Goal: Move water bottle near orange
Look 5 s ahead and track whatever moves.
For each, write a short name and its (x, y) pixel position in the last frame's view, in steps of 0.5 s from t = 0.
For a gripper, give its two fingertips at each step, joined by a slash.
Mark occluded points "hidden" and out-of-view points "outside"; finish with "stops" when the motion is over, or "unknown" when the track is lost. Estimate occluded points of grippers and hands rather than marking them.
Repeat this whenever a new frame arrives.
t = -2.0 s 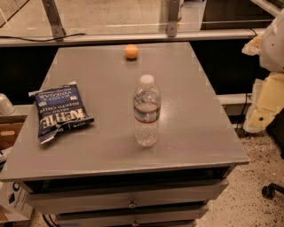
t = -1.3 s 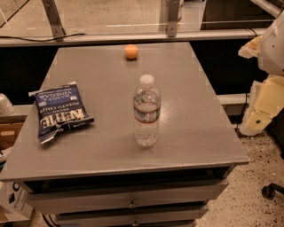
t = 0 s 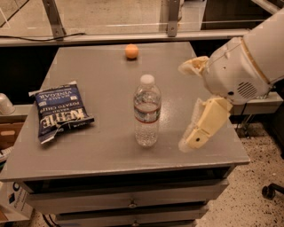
clear plastic water bottle: (147, 112) (147, 112) (147, 112) (147, 112) (147, 112) (144, 112) (148, 109) (160, 88) (163, 83) (173, 63) (180, 38)
robot gripper with yellow fingers: (183, 147)/(180, 69) (166, 139)/(168, 69) (155, 134)/(160, 72) (149, 135)/(155, 81) (139, 129)/(146, 95) (137, 122)/(141, 101) (139, 118)/(145, 99) (150, 99)/(159, 81) (154, 94)/(163, 76) (165, 73)/(174, 57) (171, 47)/(181, 33)

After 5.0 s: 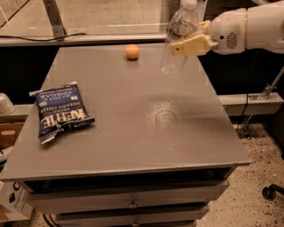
clear plastic water bottle: (180, 38) (177, 22) (175, 18) (173, 19) (167, 28) (160, 32) (154, 34) (152, 35) (151, 36) stops
robot gripper with yellow fingers: (171, 47)/(181, 33) (168, 32)/(177, 19) (166, 27)/(175, 15) (164, 27)/(171, 16) (158, 32)/(166, 23) (151, 35)/(158, 26) (146, 38)/(152, 28) (144, 39)/(150, 30) (143, 40)/(150, 30) (143, 42)/(150, 29) (143, 46)/(151, 27)

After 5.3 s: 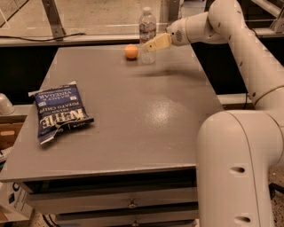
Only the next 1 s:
robot gripper with yellow fingers: (143, 49)/(152, 25) (150, 48)/(160, 24) (163, 46)/(172, 23)

